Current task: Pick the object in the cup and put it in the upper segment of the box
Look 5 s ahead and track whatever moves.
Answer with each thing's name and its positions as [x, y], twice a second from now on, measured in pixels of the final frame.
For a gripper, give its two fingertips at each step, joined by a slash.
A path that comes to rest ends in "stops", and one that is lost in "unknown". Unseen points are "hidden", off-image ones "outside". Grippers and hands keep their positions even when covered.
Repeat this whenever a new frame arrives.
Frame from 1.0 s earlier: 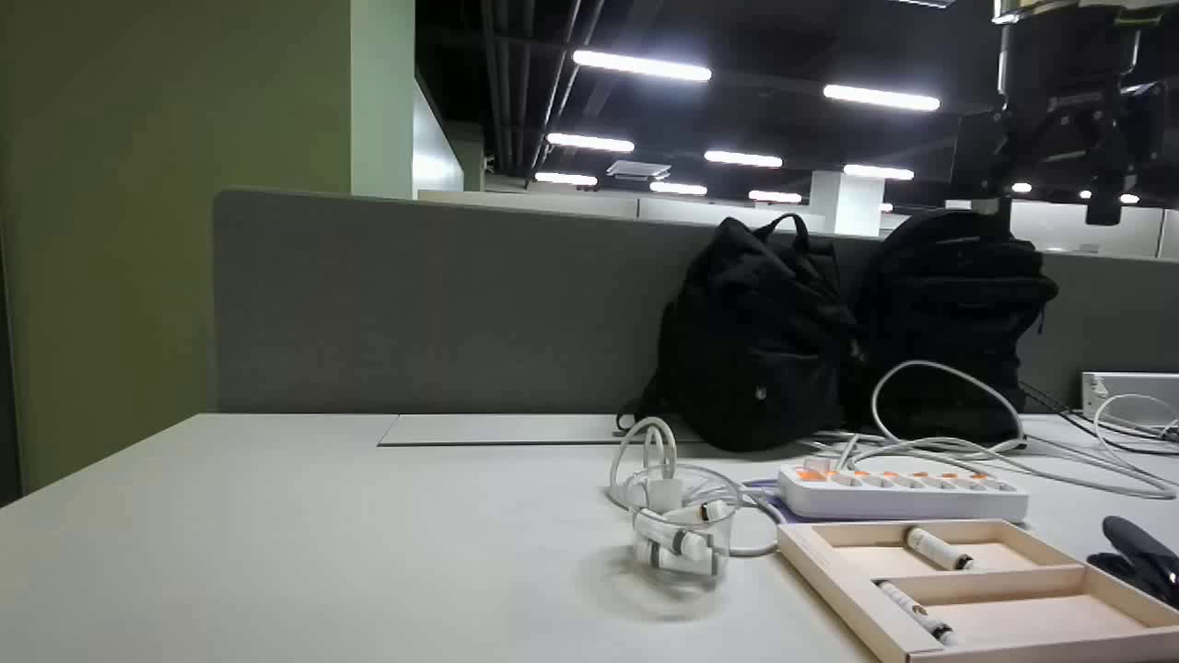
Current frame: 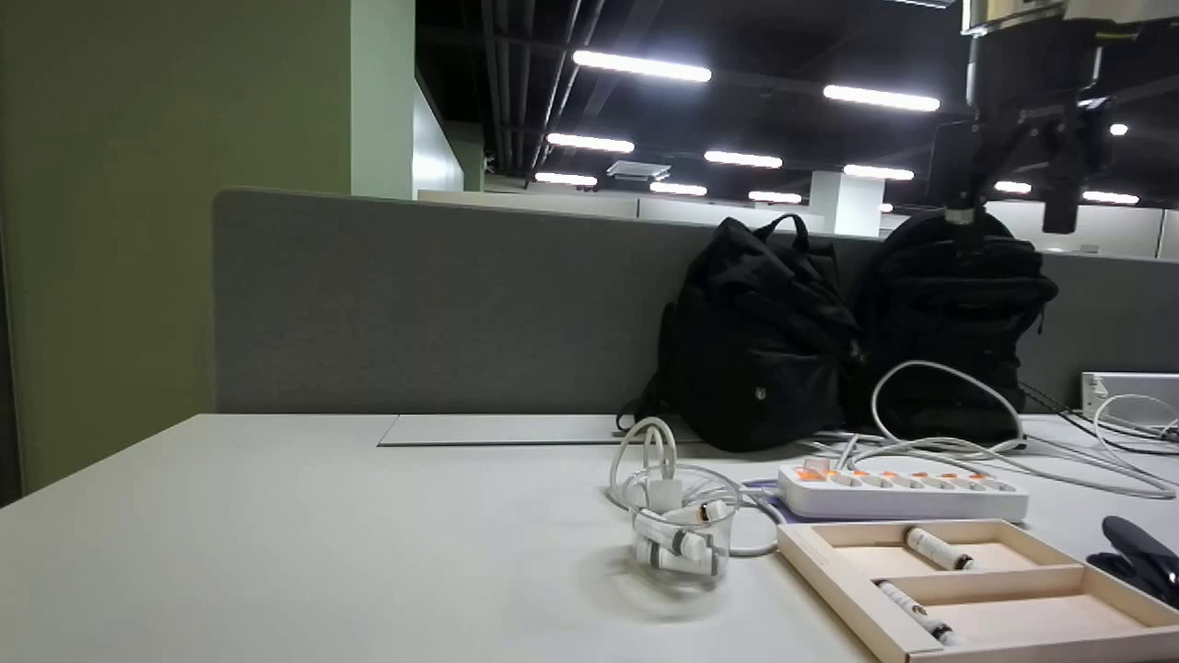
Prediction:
gripper: [1052, 232]/[971, 251] [871, 285]/[827, 316] [733, 344]/[702, 381] [719, 374]/[686, 412] [719, 392]/[688, 435] [706, 419]/[670, 470] [719, 465]/[691, 499] [707, 474]/[672, 511] [696, 485]/[658, 523] [703, 490]/[653, 541] [689, 503]/[658, 534]

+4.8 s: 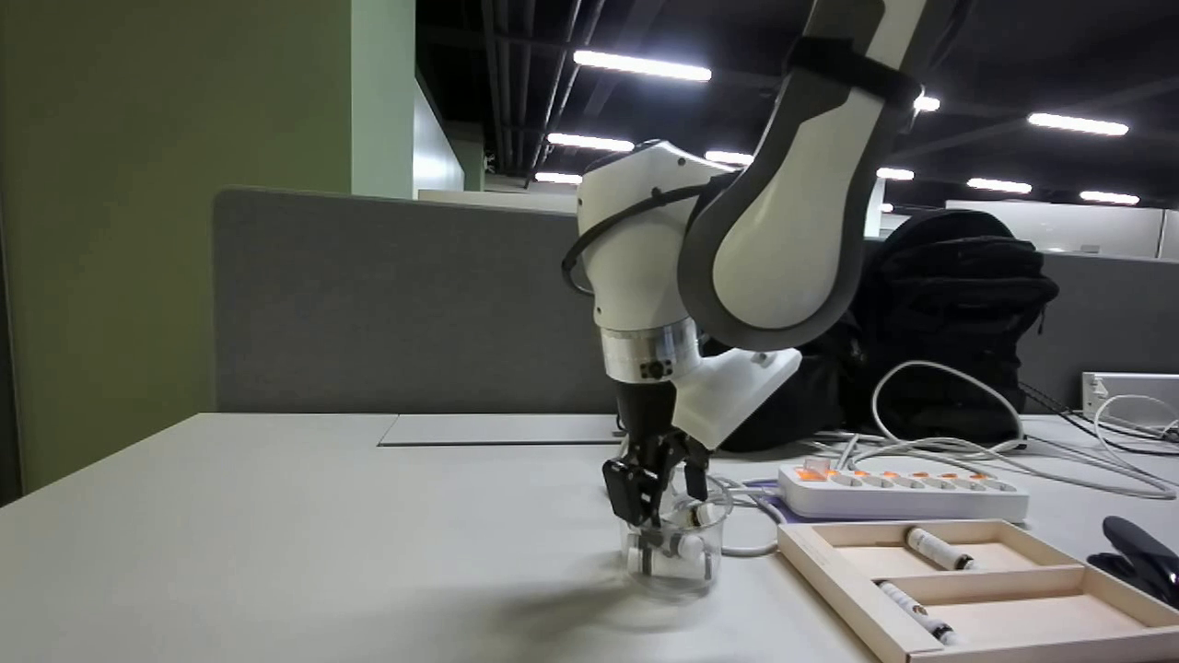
clear plastic cup: [674, 547] [676, 542] [690, 528] [673, 532] [643, 544] [614, 556] [606, 556] stops
small white-capped bottle: [665, 540] [670, 533] [683, 528] [664, 529] [633, 532] [601, 535] [663, 520] [749, 500] [834, 481] [890, 514] [905, 537]
small bottle with grey-banded label: [669, 565] [672, 559] [689, 548] [671, 554] [638, 567] [605, 579] [597, 581] stops
small amber bottle with white label: [683, 521] [687, 518] [700, 509] [682, 516] [651, 528] [621, 541] [613, 543] stops
gripper: [695, 496]/[654, 538] [677, 513]/[662, 528] [693, 518]/[670, 542] [709, 522]/[688, 543] [706, 533]/[691, 543] [615, 561]/[598, 565] [602, 505]/[585, 506] [705, 432]/[692, 434] [840, 500]/[828, 506] [897, 527]/[883, 535] [916, 561]/[899, 568]

